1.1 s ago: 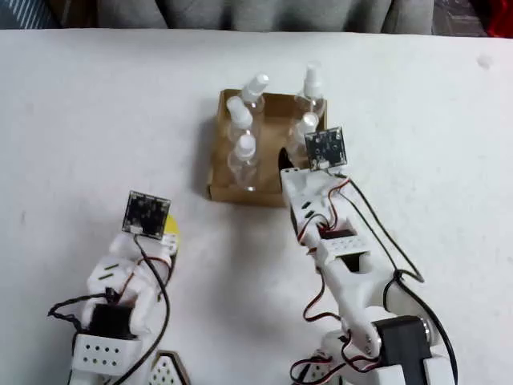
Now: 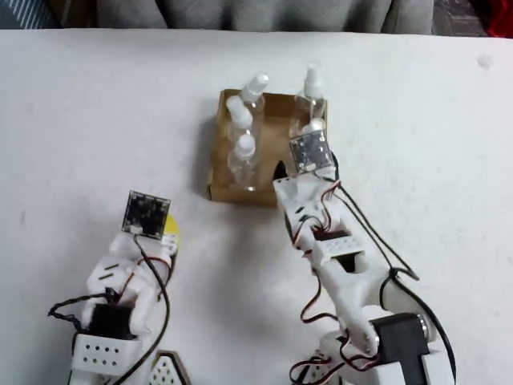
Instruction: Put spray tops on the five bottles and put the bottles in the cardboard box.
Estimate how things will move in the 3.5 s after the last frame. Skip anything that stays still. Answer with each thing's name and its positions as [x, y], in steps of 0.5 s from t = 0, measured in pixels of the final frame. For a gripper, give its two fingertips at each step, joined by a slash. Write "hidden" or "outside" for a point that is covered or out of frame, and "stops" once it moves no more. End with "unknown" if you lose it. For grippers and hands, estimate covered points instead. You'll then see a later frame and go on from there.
left gripper: [166, 213]/[141, 218] [167, 214]/[142, 219] [169, 215]/[143, 219] [170, 217]/[144, 220] [168, 215]/[142, 219] [168, 216]/[142, 220] [166, 228]/[146, 230] [165, 240]/[151, 240]
right gripper: [281, 161]/[332, 152] [285, 183]/[336, 172] [288, 205]/[340, 191] [291, 226]/[344, 210] [318, 235]/[371, 224] [318, 251]/[348, 245] [315, 257]/[338, 253] [312, 263]/[328, 262]

